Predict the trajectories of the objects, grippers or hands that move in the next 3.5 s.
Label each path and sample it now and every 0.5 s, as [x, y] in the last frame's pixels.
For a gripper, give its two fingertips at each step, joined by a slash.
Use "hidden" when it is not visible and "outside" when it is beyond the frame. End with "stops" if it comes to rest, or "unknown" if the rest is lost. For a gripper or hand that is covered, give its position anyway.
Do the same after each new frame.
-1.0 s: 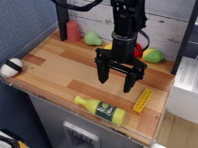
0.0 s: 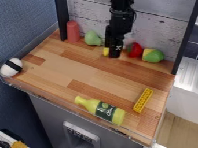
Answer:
green toy pear: [93, 39] [93, 39] [93, 39] [92, 39] [92, 39] [91, 38] [89, 37] [88, 37]
black robot gripper: [108, 47]/[114, 57] [100, 44]/[106, 54] [92, 47]/[101, 56] [92, 48]/[99, 57] [91, 49]/[97, 58] [91, 51]/[96, 58] [92, 52]/[95, 57] [92, 54]/[94, 55]

